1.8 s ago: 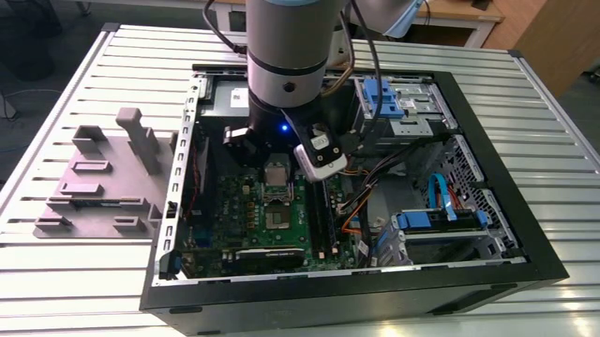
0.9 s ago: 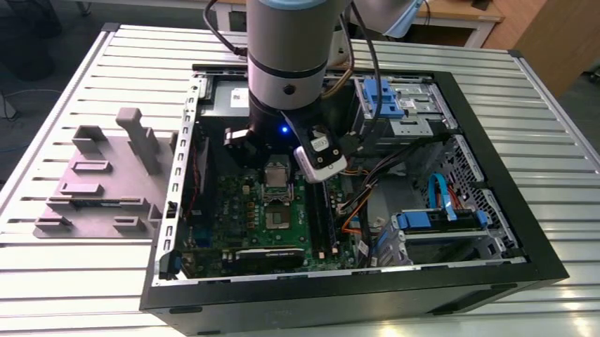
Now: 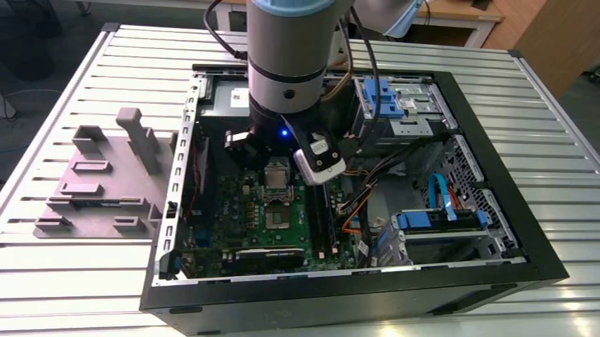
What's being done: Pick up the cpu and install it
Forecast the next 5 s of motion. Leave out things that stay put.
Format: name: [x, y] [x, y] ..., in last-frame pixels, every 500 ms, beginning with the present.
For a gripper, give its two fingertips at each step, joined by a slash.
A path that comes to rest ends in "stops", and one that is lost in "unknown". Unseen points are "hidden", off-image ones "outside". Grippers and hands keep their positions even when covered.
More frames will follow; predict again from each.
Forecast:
square silver CPU: [276, 178] [276, 179] [276, 181] [276, 182] [276, 183] [276, 184] [276, 184] [276, 185] [277, 186] [277, 192] [277, 198]
gripper: [292, 185]/[267, 186] [292, 187]/[267, 187] [292, 188]/[267, 189] [292, 189]/[267, 190] [292, 189]/[267, 190] [292, 190]/[267, 190] [292, 190]/[268, 191] [292, 190]/[268, 191] [293, 192]/[269, 193] [294, 197]/[270, 198] [294, 204]/[270, 205]

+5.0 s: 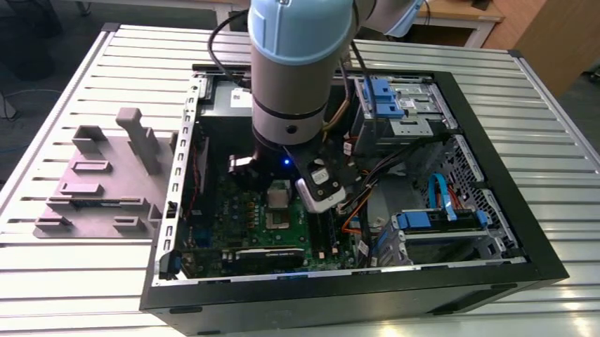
square silver CPU: [277, 198] [277, 203] [277, 207] [277, 211] [277, 214] stops
gripper: [294, 204]/[270, 205] [294, 208]/[270, 210] [294, 212]/[270, 213] [294, 217]/[270, 218] [294, 220]/[270, 221] stops

